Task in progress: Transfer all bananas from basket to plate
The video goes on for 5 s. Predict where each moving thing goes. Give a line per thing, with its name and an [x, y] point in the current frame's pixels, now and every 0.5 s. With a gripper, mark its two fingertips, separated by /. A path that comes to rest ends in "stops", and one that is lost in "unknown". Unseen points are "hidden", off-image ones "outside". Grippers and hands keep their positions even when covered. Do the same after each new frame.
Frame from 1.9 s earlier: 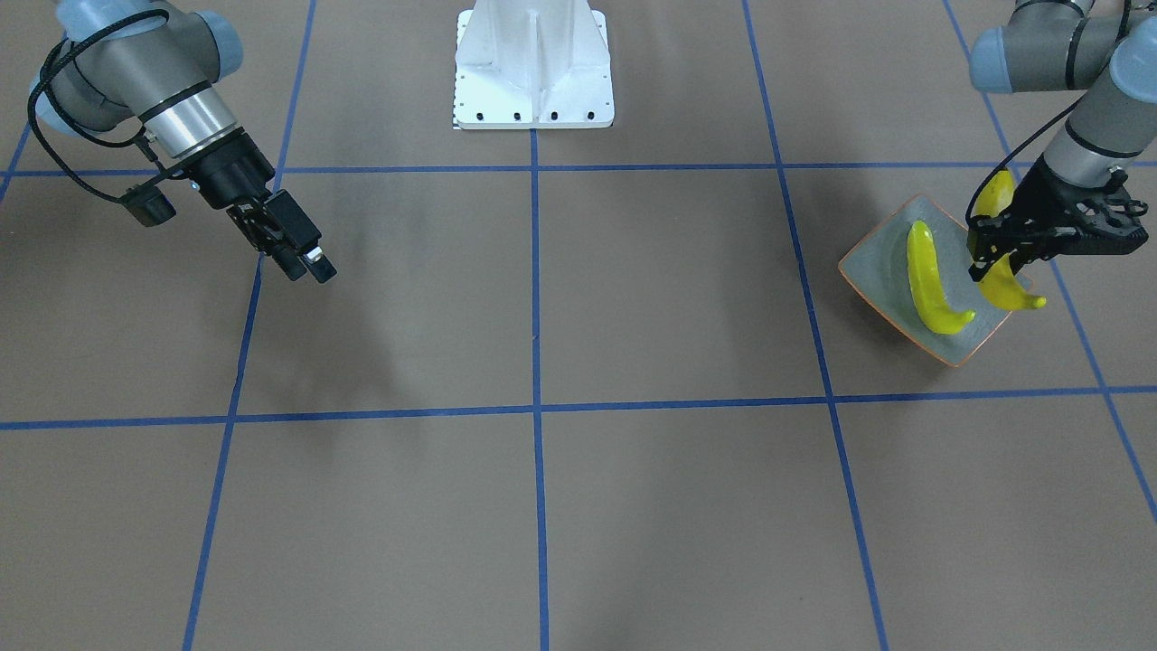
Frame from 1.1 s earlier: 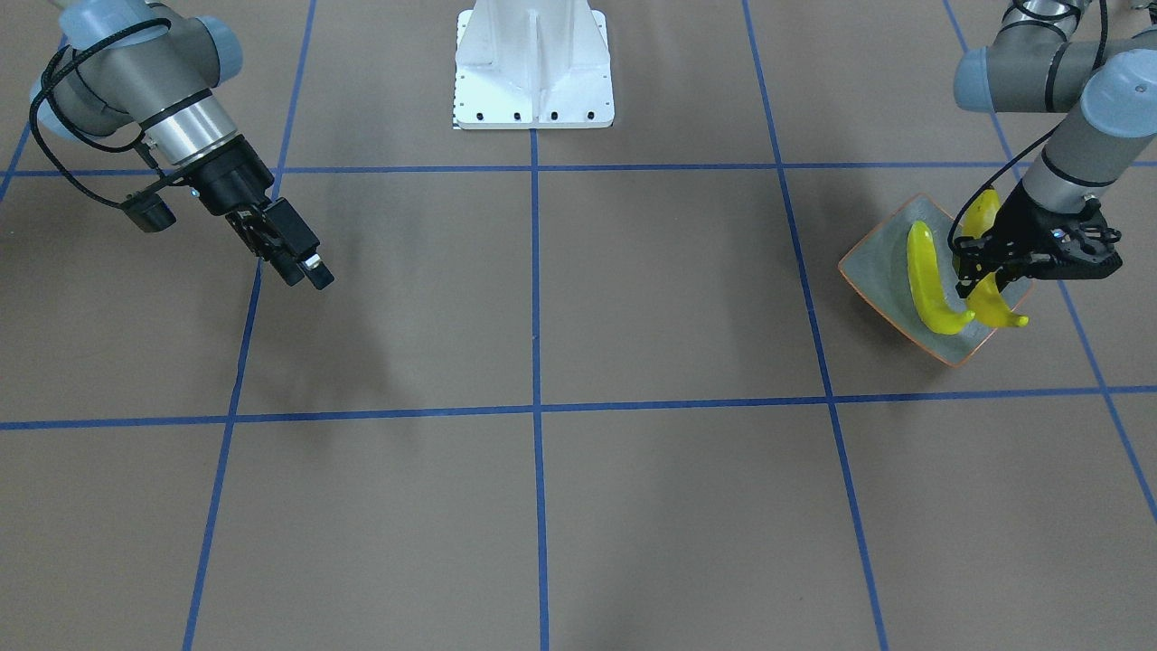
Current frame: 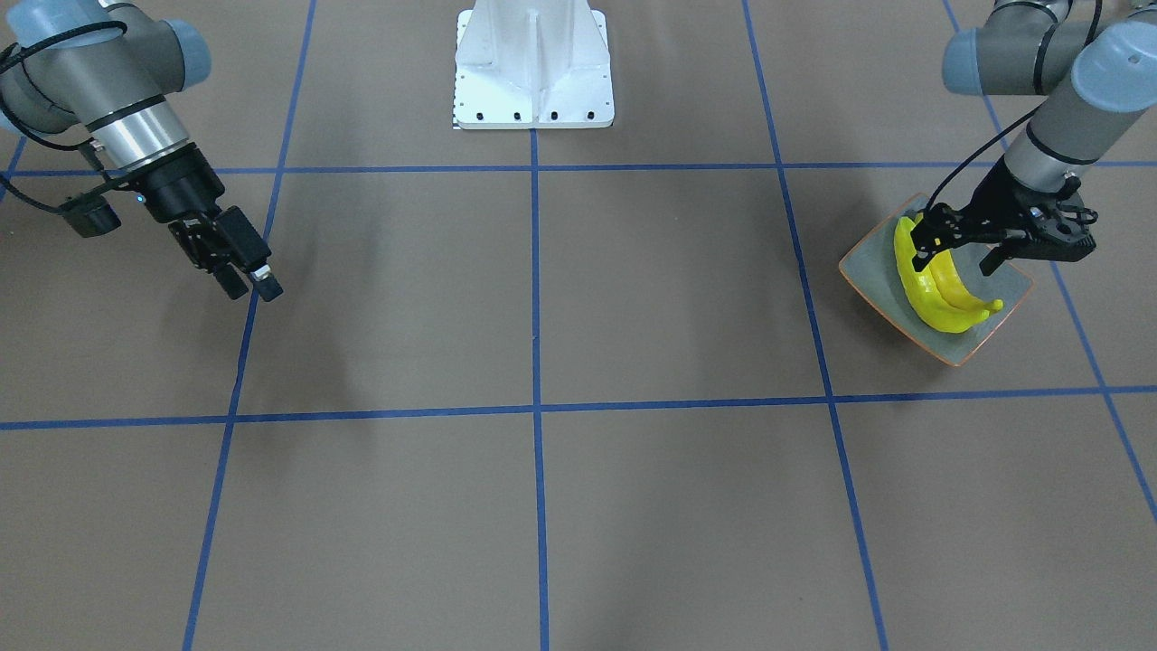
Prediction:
robot's left gripper: [979, 274]/[916, 269] [950, 251]/[883, 246] [938, 249]/[871, 246] [935, 250]/[868, 248] [933, 250]/[866, 248] [931, 251]/[864, 249] [928, 251]/[861, 248] [905, 249]/[840, 247] stops
robot's right gripper: [272, 298]/[241, 297] [100, 306]/[52, 306] outside outside outside outside outside outside outside outside outside

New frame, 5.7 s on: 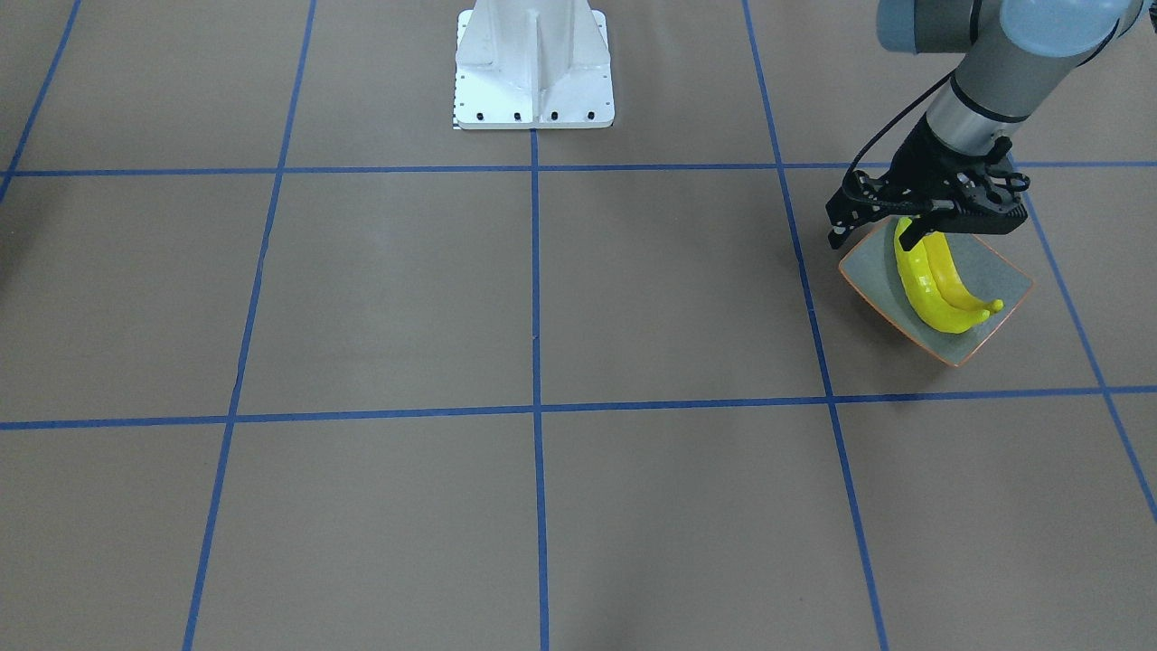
yellow banana: hidden hidden hidden [44, 245] [197, 263] [320, 268] [387, 250] [454, 231] [485, 219] [495, 211] [503, 207]
robot's left gripper: [899, 247]/[834, 245] [871, 260]/[804, 254] [764, 263]/[695, 251] [691, 257]/[624, 235] [678, 256]/[612, 233] [643, 242]/[575, 212] [580, 215]/[517, 169] [551, 197]/[491, 145] [539, 189]/[481, 134] [531, 197]/[471, 142] [512, 192]/[468, 152]
robot's right gripper: outside outside outside [29, 300]/[3, 318] [199, 301]/[171, 312] [341, 281]/[319, 295] [434, 247]/[414, 261] [478, 244]/[457, 256] [499, 237]/[478, 249] [509, 225]/[488, 238] [512, 220]/[491, 233]

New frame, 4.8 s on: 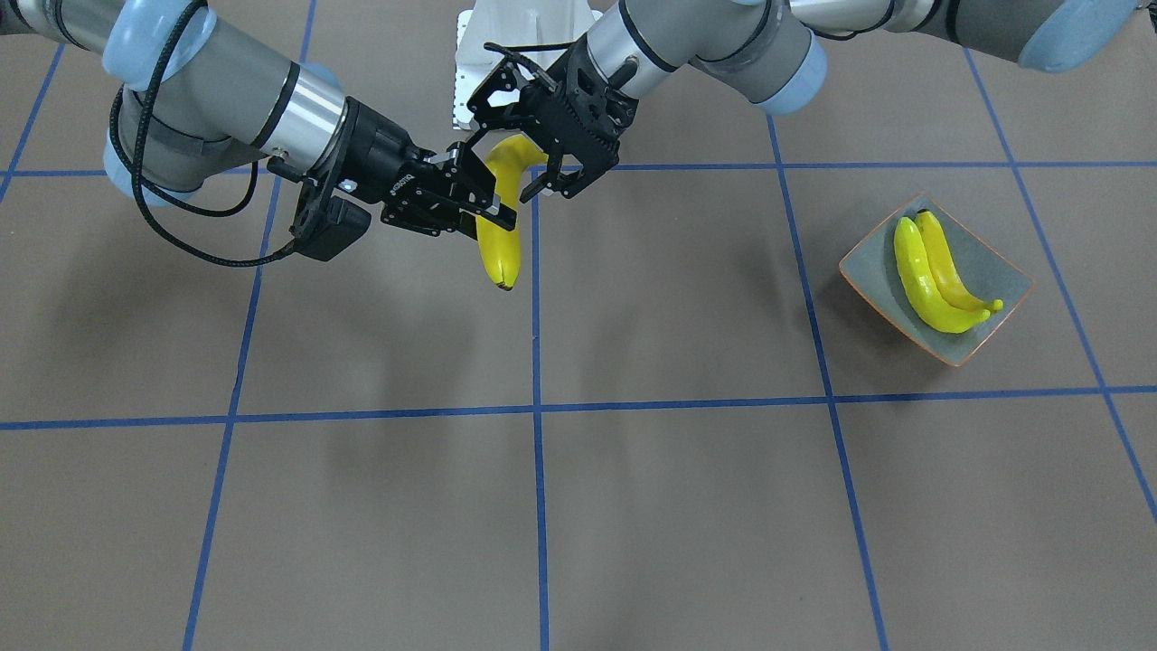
yellow banana: [501, 206] [505, 207] [521, 212] [652, 261] [771, 275] [877, 275] [902, 274] [918, 279] [921, 292] stops
robot's left gripper: [523, 197]/[466, 146] [502, 185]/[475, 162] [514, 187]/[487, 166] [641, 235]/[614, 222] [777, 255]/[746, 251] [865, 238]/[832, 241] [896, 240]/[865, 245] [908, 250]/[877, 254] [922, 257]/[891, 261] [942, 260]/[873, 267] [891, 266]/[819, 271]
robot's right gripper: [512, 221]/[491, 234] [515, 215]/[483, 234] [487, 189]/[440, 222] [414, 235]/[371, 259] [389, 262]/[347, 281] [387, 270]/[345, 287] [393, 268]/[351, 286] [400, 267]/[358, 285] [406, 265]/[364, 283] [408, 263]/[366, 282] [375, 267]/[334, 283]

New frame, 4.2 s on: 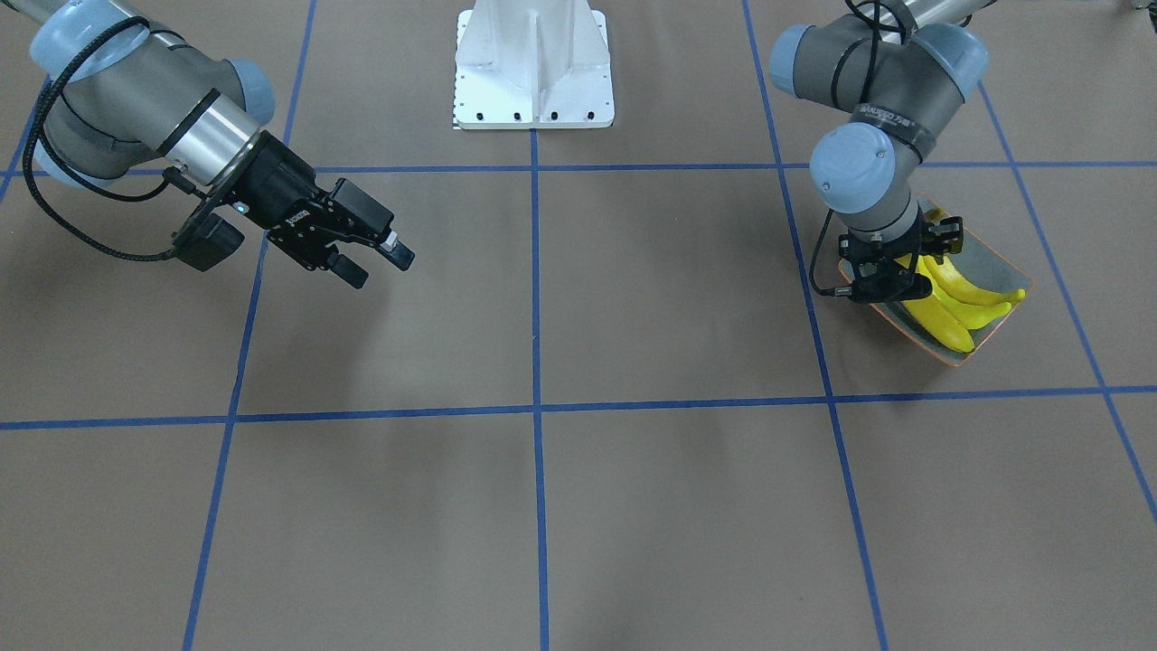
robot's left gripper: [935, 258]/[889, 264] [926, 264]/[856, 270] [853, 262]/[781, 264] [816, 261]/[745, 260] [816, 262]/[745, 261] [814, 261]/[742, 261] [813, 262]/[742, 262] [811, 266]/[740, 266] [807, 267]/[736, 267] stops
robot's right gripper: [407, 264]/[365, 282] [407, 263]/[365, 281] [289, 277]/[249, 290] [53, 285]/[3, 291] outside outside outside outside outside outside outside

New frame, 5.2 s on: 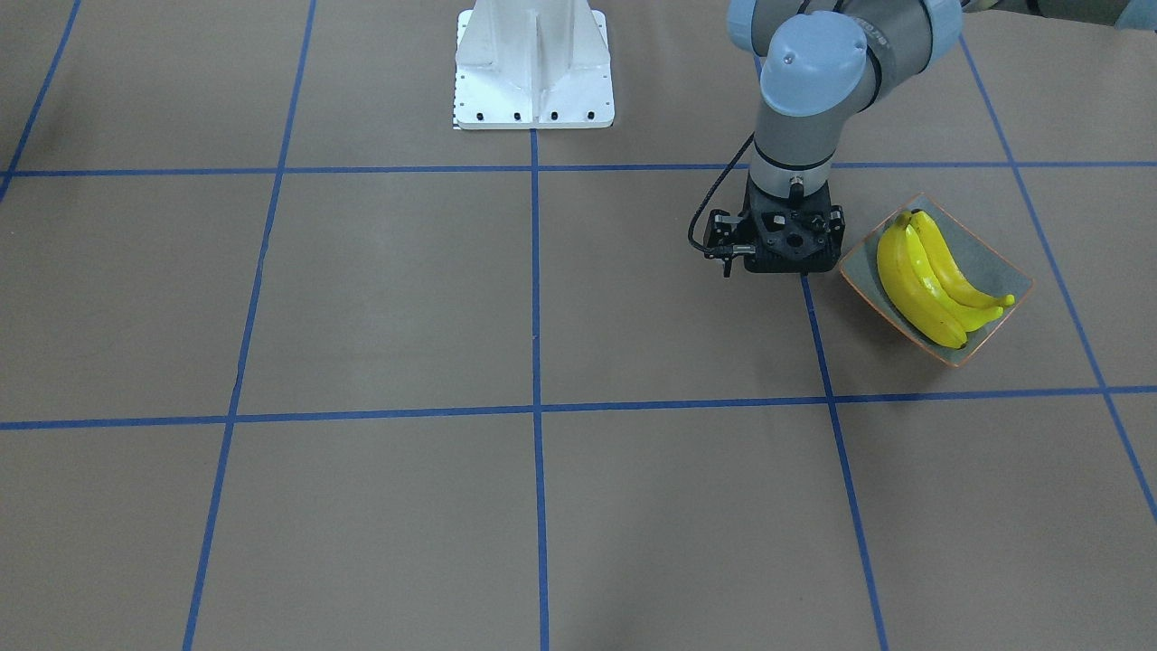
yellow banana: hidden hidden hidden hidden hidden [311, 333] [422, 283] [489, 249] [500, 234] [511, 219] [513, 217]
robot's left gripper: [799, 271]/[729, 271] [796, 271]/[726, 271] [778, 275]/[707, 272] [740, 284]/[671, 277] [721, 292]/[654, 284] [681, 278]/[613, 270] [628, 249]/[562, 236] [575, 232]/[508, 221] [554, 242]/[490, 235] [546, 242]/[486, 239] [530, 237]/[480, 235]
robot's right gripper: outside outside outside outside [103, 334]/[78, 340] [364, 297]/[341, 304] [482, 239]/[459, 250] [511, 208]/[488, 223] [519, 189]/[497, 206] [524, 175]/[501, 194] [528, 170]/[505, 190]

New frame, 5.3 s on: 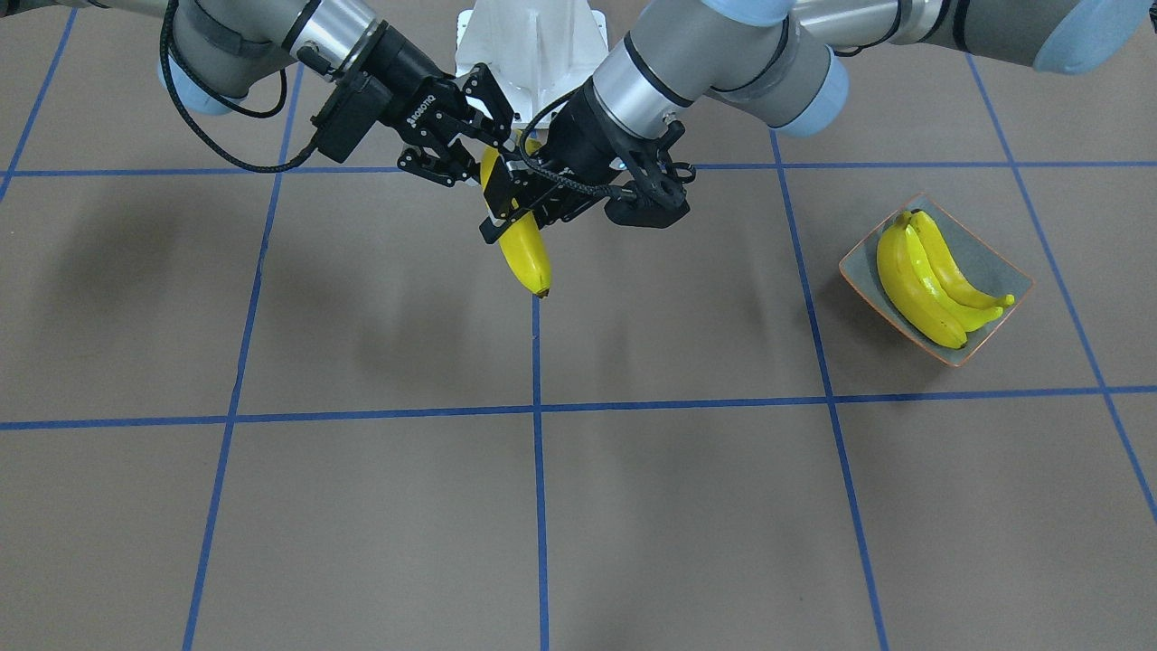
yellow banana: [513, 215] [513, 212] [591, 225] [713, 247] [809, 260] [865, 260] [920, 259] [946, 261] [934, 267] [923, 273] [917, 277]
robot's left gripper: [516, 238]/[485, 236] [513, 235]/[488, 233] [569, 247]/[545, 246] [722, 291]/[699, 292] [852, 266]/[824, 271] [954, 245]/[925, 253] [975, 254]/[944, 259] [956, 292]/[925, 290] [938, 303]/[909, 298] [925, 302]/[898, 296] [925, 294]/[897, 287]
robot's right gripper: [527, 167]/[504, 189] [512, 138]/[467, 189] [435, 130]/[391, 182] [339, 200]/[294, 235] [297, 238]/[251, 264] [288, 258]/[241, 281] [285, 266]/[239, 287] stops

